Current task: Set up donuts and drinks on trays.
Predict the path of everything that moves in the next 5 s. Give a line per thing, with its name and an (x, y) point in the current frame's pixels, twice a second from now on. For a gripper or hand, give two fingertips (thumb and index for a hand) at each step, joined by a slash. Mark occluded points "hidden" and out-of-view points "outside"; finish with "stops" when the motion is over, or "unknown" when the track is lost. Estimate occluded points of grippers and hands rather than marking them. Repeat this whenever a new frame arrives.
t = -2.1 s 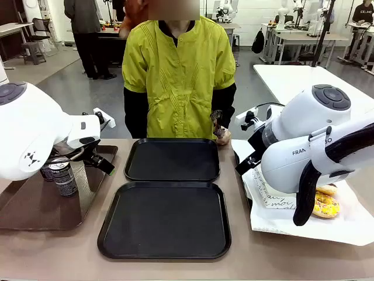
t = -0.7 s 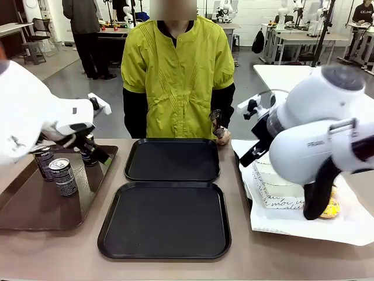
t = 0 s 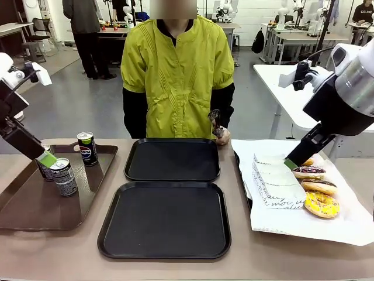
red-glazed donut: (300, 161) (300, 161) (300, 161) (300, 161) (300, 161) (300, 161) (300, 161) (300, 161) (300, 160) (297, 153) (294, 133)
metal tongs: (217, 125) (216, 126) (216, 126) (216, 126) (215, 126) (214, 124) (229, 116) (290, 121) (324, 127) (322, 124) (305, 119)
hand on the right: (220, 130)/(219, 140) (219, 130)/(218, 140) (219, 130)/(218, 140) (219, 130)/(218, 140) (219, 130)/(217, 140) (218, 129)/(217, 139) (235, 117)/(236, 127) (295, 113)/(302, 122) (326, 120)/(335, 129) (324, 115)/(331, 123) (302, 113)/(309, 119)
robot's left gripper: (53, 164)/(40, 148) (61, 162)/(46, 148) (12, 139)/(18, 154) outside outside outside outside outside outside outside outside
robot's right gripper: (314, 144)/(290, 164) (308, 146)/(284, 164) (355, 159)/(343, 145) outside outside outside stops

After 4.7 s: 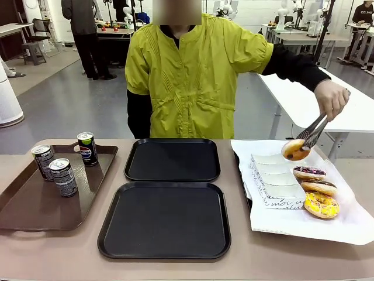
red-glazed donut: (296, 150) (293, 121) (282, 110) (276, 107) (264, 100) (195, 102) (165, 123) (176, 135) (188, 149) (196, 162) (196, 162)
white paper donut holder: (269, 166) (269, 166) (269, 166) (268, 165) (238, 137) (171, 131) (164, 134) (177, 145) (190, 157) (198, 168) (198, 168)
metal tongs: (321, 123) (294, 117) (274, 117) (265, 118) (259, 112) (214, 113) (196, 117) (215, 109) (230, 103) (228, 101) (218, 102)
hand on the left: outside (162, 126)/(162, 132) (218, 138)/(223, 143) (252, 152)/(254, 160) (224, 132)/(226, 143) (160, 122)/(158, 132) (155, 124)/(153, 132) (165, 135)/(166, 143) (176, 147)/(178, 157) (181, 156)/(176, 169) outside
hand on the right: (323, 114)/(330, 120) (288, 112)/(295, 119) (267, 117)/(272, 122) (258, 119)/(263, 124) (253, 117)/(258, 122) (223, 114)/(226, 120) (204, 112)/(204, 118) (216, 109)/(217, 117) (225, 106)/(228, 116) (222, 104)/(224, 114) (212, 105)/(213, 115)
robot's left gripper: outside (6, 119)/outside (54, 137)/(20, 142) (77, 158)/(46, 161) (82, 163)/(51, 164) (81, 162)/(50, 163) (70, 158)/(38, 155) (77, 164)/(47, 163) (78, 170)/(49, 169) (80, 176)/(51, 175) (74, 175)/(57, 175)

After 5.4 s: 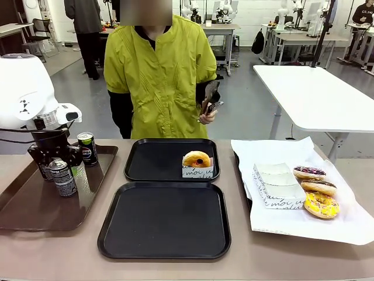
purple-glazed donut: (310, 174) (310, 174) (310, 174) (310, 174) (310, 174) (309, 174) (307, 173) (303, 166) (295, 125) (280, 101) (272, 91)
white paper donut holder: (273, 175) (273, 175) (273, 175) (273, 175) (273, 175) (273, 175) (273, 175) (273, 175) (273, 175) (273, 175) (268, 170)
black Pepsi can: (63, 177) (60, 174) (49, 163) (41, 157) (67, 153) (118, 144) (145, 138) (146, 138) (147, 140) (120, 122) (96, 117)
metal tongs: (210, 102) (205, 102) (214, 104) (234, 108) (275, 119) (317, 133) (329, 142) (325, 134) (298, 118) (278, 110) (270, 107)
hand on the left: outside outside outside outside outside outside outside outside (185, 122)/(186, 127) (236, 147)/(235, 153) (257, 155)/(256, 166)
hand on the right: (203, 105)/(203, 117) (200, 106)/(200, 116) (207, 107)/(208, 116) (230, 108)/(234, 118) (276, 114)/(284, 123) (317, 126)/(327, 136) (327, 136)/(336, 148) (327, 128)/(335, 138) (293, 113)/(302, 122) (271, 111)/(277, 117) (263, 109)/(268, 114)
robot's left gripper: (69, 175)/(62, 175) (73, 173)/(56, 172) (54, 152)/(33, 151) (55, 153)/(34, 152) (75, 151)/(56, 149) (131, 141)/(115, 136) (156, 136)/(141, 132) (156, 137)/(141, 133) (157, 138)/(144, 133) (139, 119)/(126, 115) (97, 118)/(81, 115)

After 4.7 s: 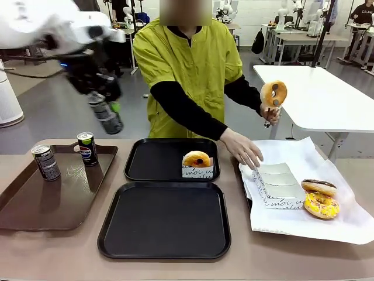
purple-glazed donut: (273, 94) (271, 89) (235, 74) (167, 98) (170, 113) (195, 137) (201, 145) stops
white paper donut holder: (273, 175) (264, 167) (193, 117) (164, 121) (169, 124) (194, 143) (199, 150) stops
black Pepsi can: (106, 114) (90, 119) (92, 118) (98, 124) (121, 128) (116, 131) (77, 130) (101, 132) (128, 138) (138, 149) (139, 156)
metal tongs: (271, 108) (269, 107) (244, 95) (198, 101) (201, 99) (232, 86) (237, 83) (228, 83) (218, 83) (214, 82) (221, 84)
hand on the left: (262, 159)/(259, 166) (254, 152)/(255, 166) (179, 106)/(182, 114) (155, 109)/(154, 118) (159, 114)/(156, 119) (181, 135)/(182, 141) (183, 140)/(179, 148) outside outside outside outside
hand on the right: (264, 111)/(269, 116) (262, 107)/(267, 113) (241, 98)/(247, 103) (205, 101)/(205, 107) (209, 100)/(211, 107) (226, 89)/(231, 96) (228, 87)/(234, 94) (219, 88)/(225, 95) (210, 87)/(215, 95) (206, 85)/(211, 94) (214, 87)/(219, 96)
robot's left gripper: (112, 111)/(97, 107) (102, 116)/(87, 113) (104, 115)/(88, 111) (111, 122)/(95, 118) (134, 126)/(120, 123) (132, 133)/(118, 128) (81, 129)/(66, 121) (111, 131)/(98, 126) (146, 135)/(133, 132) (148, 148)/(135, 145) (150, 156)/(134, 151)

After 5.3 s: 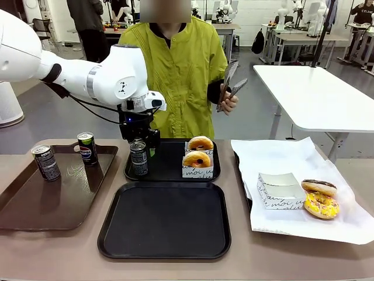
chocolate-glazed donut: (319, 188) (319, 188) (319, 188) (319, 188) (319, 187) (317, 181) (308, 163) (280, 128) (266, 118) (266, 113) (270, 108)
metal tongs: (230, 87) (240, 96) (276, 119) (322, 137) (343, 151) (340, 152) (331, 133) (282, 119) (258, 121) (254, 120) (256, 117)
hand on the left: outside outside outside outside outside outside outside outside (155, 128)/(153, 134) (207, 144)/(203, 150) (251, 159)/(249, 169)
hand on the right: (223, 88)/(227, 100) (233, 98)/(237, 105) (271, 115)/(279, 122) (320, 130)/(334, 137) (337, 146)/(347, 157) (334, 147)/(343, 158) (330, 125)/(338, 131) (277, 114)/(284, 121) (252, 118)/(257, 125) (247, 119)/(252, 124) (246, 116)/(252, 120)
robot's left gripper: (152, 155)/(136, 150) (145, 138)/(123, 130) (117, 148)/(92, 139) (114, 150)/(88, 142) (100, 140)/(74, 133) (51, 139)/(24, 139) (51, 141)/(23, 141) (54, 138)/(25, 139) (52, 142)/(23, 142) (55, 149)/(26, 149) (58, 156)/(30, 157)

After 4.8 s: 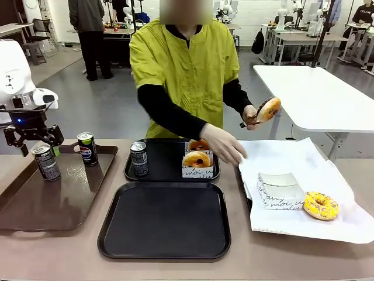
chocolate-glazed donut: (268, 110) (273, 104) (228, 95) (199, 105) (186, 113) (194, 159) (202, 215) (202, 230) stops
white paper donut holder: (278, 185) (270, 177) (210, 128) (192, 124) (184, 123) (191, 168) (199, 220) (200, 235) stops
black Pepsi can: (46, 163) (46, 163) (46, 163) (46, 163) (46, 163) (39, 158) (27, 148) (24, 145) (24, 146) (47, 153) (70, 160)
metal tongs: (254, 118) (258, 114) (240, 100) (225, 100) (221, 90) (240, 90) (253, 92) (252, 93) (243, 94) (229, 95) (217, 97)
hand on the left: (246, 156)/(241, 162) (258, 165)/(259, 181) (200, 115)/(200, 125) (180, 111)/(181, 119) (170, 109)/(172, 117) (177, 150)/(177, 164) (187, 202)/(182, 221) (186, 219)/(185, 239) (164, 141)/(163, 152) (149, 129)/(146, 135) (140, 138)/(134, 140)
hand on the right: (245, 118)/(251, 122) (247, 114)/(253, 118) (242, 99)/(247, 108) (230, 95)/(232, 103) (230, 89)/(230, 98) (238, 93)/(241, 101) (243, 97)/(249, 104) (241, 98)/(248, 105) (234, 97)/(239, 106) (221, 98)/(225, 107) (210, 98)/(213, 109)
robot's left gripper: (56, 156)/(28, 156) (59, 156)/(31, 157) (60, 158)/(34, 158) (58, 158)/(39, 159) (56, 159)/(40, 159) (53, 159)/(36, 160) (40, 144)/(22, 143) (38, 141)/(21, 140) (39, 142)/(22, 141) (51, 148)/(35, 145) (89, 161)/(76, 156)

